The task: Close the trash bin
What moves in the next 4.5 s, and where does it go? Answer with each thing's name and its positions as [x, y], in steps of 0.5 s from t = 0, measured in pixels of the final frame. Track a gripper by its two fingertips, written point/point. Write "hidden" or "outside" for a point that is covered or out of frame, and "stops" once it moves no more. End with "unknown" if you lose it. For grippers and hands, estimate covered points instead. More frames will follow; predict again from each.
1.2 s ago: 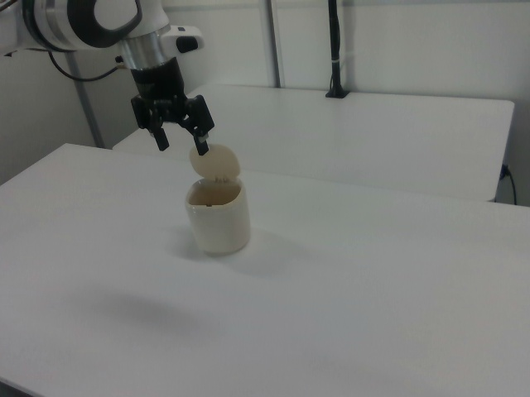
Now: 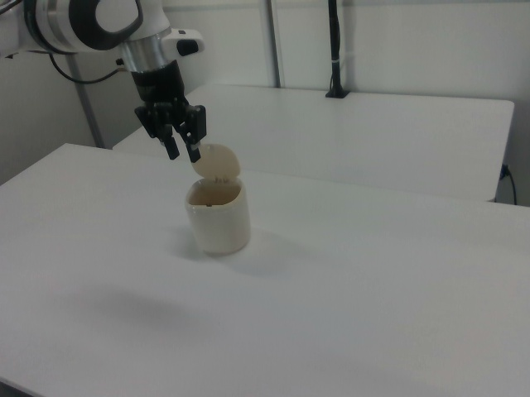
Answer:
cream trash bin lid: [215, 162] [215, 162] [215, 163] [215, 171] [214, 178] [214, 184] [214, 190] stops
gripper: [199, 159]/[175, 156] [203, 149]/[199, 148] [214, 128]/[211, 128] [216, 129]/[213, 129] [210, 168]/[206, 169] [209, 190]/[206, 190] [211, 197]/[207, 197] [213, 183]/[208, 183] [195, 162]/[188, 161] [192, 165]/[166, 161]

